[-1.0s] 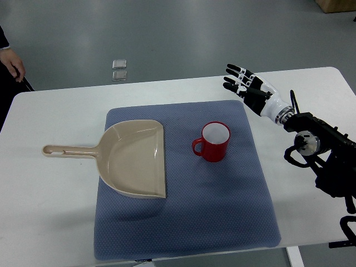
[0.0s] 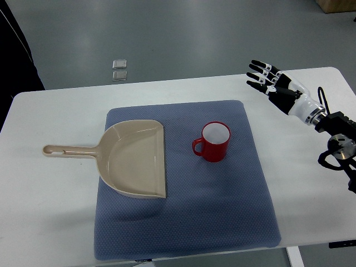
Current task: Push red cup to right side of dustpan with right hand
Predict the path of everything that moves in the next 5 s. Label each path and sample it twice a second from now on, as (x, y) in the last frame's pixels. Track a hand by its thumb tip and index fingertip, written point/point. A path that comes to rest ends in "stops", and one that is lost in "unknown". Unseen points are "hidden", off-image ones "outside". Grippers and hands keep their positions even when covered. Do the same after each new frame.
red cup: (214, 142) (214, 142) (214, 142) (214, 142) (213, 143) (209, 145) (203, 147) (191, 153) (179, 158) stops
right robot hand: (247, 82)/(251, 62) (266, 112)/(262, 84) (249, 146)/(241, 115) (237, 145)/(232, 114) (223, 149)/(217, 118) (208, 154)/(203, 122) (194, 160)/(189, 127) (180, 165)/(176, 132) (167, 170)/(162, 136) (167, 168)/(162, 134) (198, 144)/(190, 110)

